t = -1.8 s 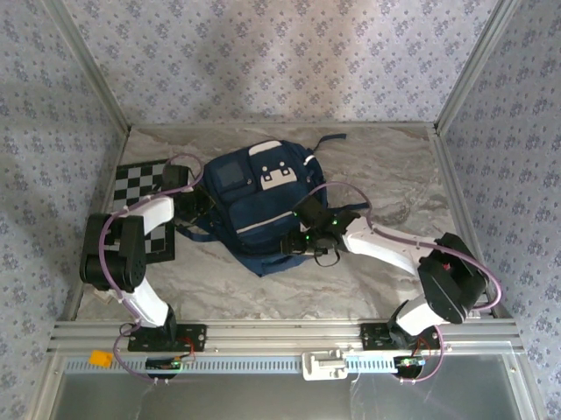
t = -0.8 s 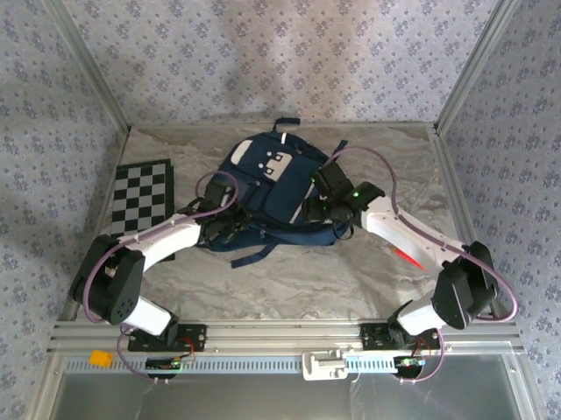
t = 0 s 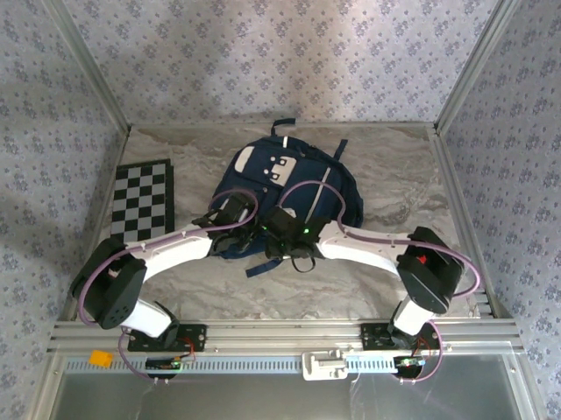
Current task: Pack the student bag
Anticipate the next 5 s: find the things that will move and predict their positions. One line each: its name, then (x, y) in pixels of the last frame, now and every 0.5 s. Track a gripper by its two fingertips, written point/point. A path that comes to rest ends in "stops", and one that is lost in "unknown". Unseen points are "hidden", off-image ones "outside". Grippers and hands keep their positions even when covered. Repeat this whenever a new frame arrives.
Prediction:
navy blue backpack: (286, 193) (288, 194) (290, 196) (290, 196) (290, 196) (285, 195) (277, 190) (280, 185) (280, 185) (278, 185) (273, 185)
robot's left gripper: (258, 227)/(258, 227) (261, 225)/(261, 224) (266, 225)/(266, 224) (265, 225)/(266, 224) (266, 224)/(266, 224) (256, 219)/(256, 218) (233, 196)/(234, 196) (234, 198)/(244, 188) (265, 234)/(274, 221) (271, 235)/(271, 235) (238, 223)/(238, 223)
robot's right gripper: (272, 248)/(284, 247) (278, 236)/(288, 237) (285, 236)/(294, 236) (288, 234)/(292, 234) (290, 233)/(292, 233) (296, 237)/(296, 237) (315, 243)/(315, 243) (295, 243)/(295, 243) (294, 245)/(294, 244) (293, 245)/(294, 245) (312, 241)/(312, 241)

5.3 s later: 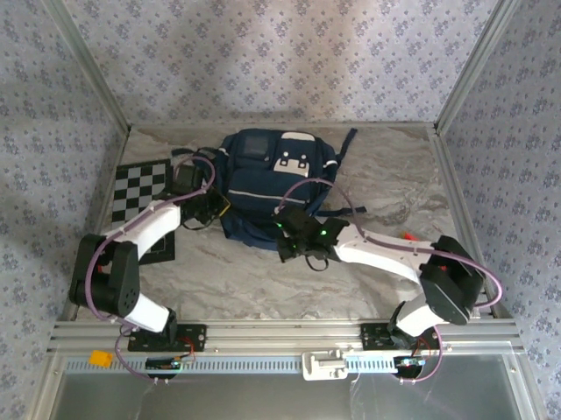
robot's left gripper: (227, 206)/(227, 206) (219, 201)/(226, 192) (246, 234)/(254, 222) (250, 234)/(256, 225) (253, 231)/(253, 231) (252, 229)/(252, 229) (250, 227)/(250, 227) (233, 221)/(233, 221) (244, 239)/(251, 226) (261, 236)/(262, 233) (242, 233)/(242, 233)
robot's right gripper: (283, 245)/(283, 245) (273, 242)/(273, 242) (273, 244)/(274, 244) (273, 244)/(273, 244) (271, 245)/(271, 244) (264, 243)/(268, 241) (271, 239)/(271, 239) (301, 235)/(301, 235) (285, 239)/(285, 239) (285, 239)/(285, 239) (314, 227)/(314, 227)

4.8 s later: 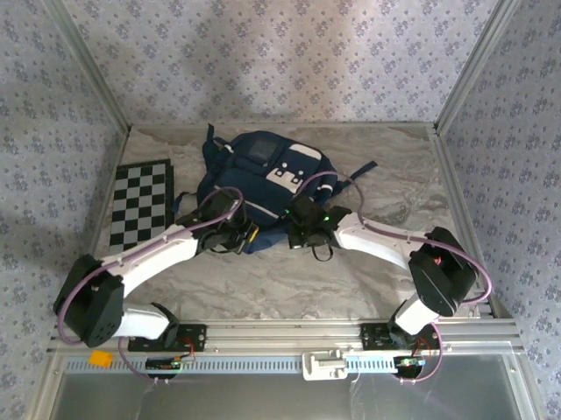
navy blue backpack: (266, 186) (266, 190) (266, 192) (265, 192) (264, 193) (269, 192) (280, 188) (286, 188) (291, 188) stops
robot's left gripper: (253, 232)/(253, 232) (237, 234)/(238, 232) (238, 225)/(246, 216) (245, 231)/(257, 220) (233, 246)/(245, 235) (227, 245)/(239, 235) (223, 213)/(237, 202) (242, 224)/(268, 216) (260, 218)/(284, 215) (250, 207)/(277, 207) (271, 215)/(303, 219)
robot's right gripper: (299, 236)/(299, 236) (310, 226)/(312, 226) (303, 207)/(315, 208) (280, 199)/(293, 198) (277, 205)/(284, 204) (279, 200)/(279, 200) (289, 189)/(289, 189) (291, 180)/(291, 180) (298, 182)/(298, 182) stops

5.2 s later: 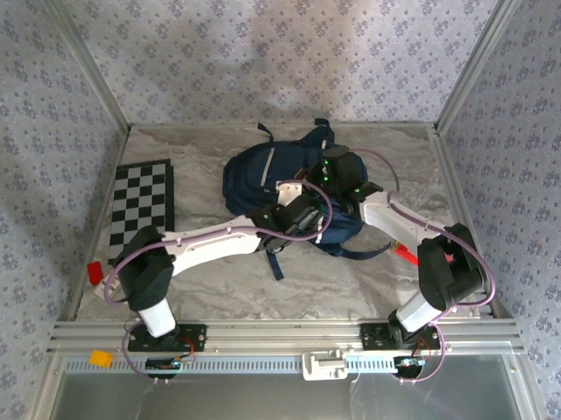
robot's left gripper: (277, 210)/(308, 212) (276, 214)/(292, 214) (283, 211)/(299, 215) (288, 210)/(292, 211) (279, 207)/(279, 207) (278, 212)/(283, 213) (293, 210)/(304, 212) (294, 208)/(304, 210) (296, 208)/(298, 208) (281, 207)/(285, 207) (287, 210)/(299, 212)

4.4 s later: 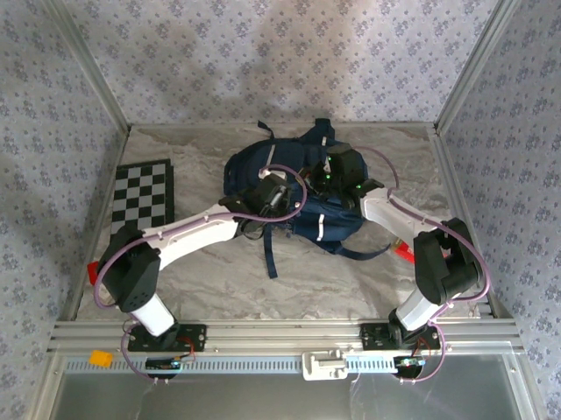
navy blue backpack: (297, 186) (297, 186) (297, 186) (297, 186) (296, 187) (297, 188) (299, 187) (293, 182) (288, 179) stops
robot's left gripper: (280, 205)/(280, 205) (290, 211)/(302, 213) (289, 209)/(298, 210) (293, 208)/(294, 208) (282, 210)/(282, 210) (269, 209)/(269, 209) (271, 210)/(271, 210) (290, 214)/(290, 214) (290, 216)/(290, 216) (289, 216)/(289, 216) (276, 220)/(276, 220)
robot's right gripper: (298, 178)/(298, 178) (297, 176)/(297, 176) (298, 174)/(298, 174) (298, 172)/(299, 173) (296, 177)/(296, 177) (298, 180)/(298, 180) (301, 179)/(301, 179) (289, 168)/(295, 171) (306, 197)/(314, 206) (300, 196)/(304, 203) (310, 199)/(310, 200)

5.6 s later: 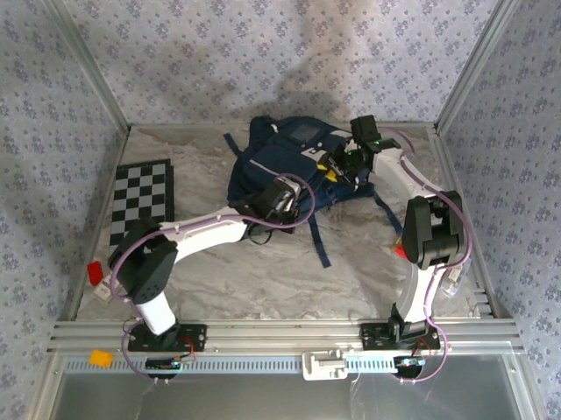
navy blue backpack: (294, 167) (292, 167) (291, 166) (293, 169) (300, 178) (299, 175) (299, 173) (299, 174) (300, 177) (302, 181) (302, 181)
robot's left gripper: (292, 217)/(292, 217) (290, 215)/(290, 215) (288, 216)/(288, 216) (271, 216)/(271, 216) (282, 226)/(282, 226) (303, 217)/(303, 217) (303, 216)/(303, 216) (299, 217)/(299, 217) (265, 218)/(265, 218) (241, 200)/(241, 200) (252, 201)/(260, 201)
robot's right gripper: (319, 167)/(325, 174) (299, 185)/(307, 196) (295, 190)/(299, 196) (308, 193)/(309, 194) (333, 179)/(333, 179) (325, 174)/(336, 184) (315, 199)/(324, 210) (317, 202)/(317, 202) (325, 195)/(325, 195) (332, 193)/(333, 193) (330, 185)/(330, 185)

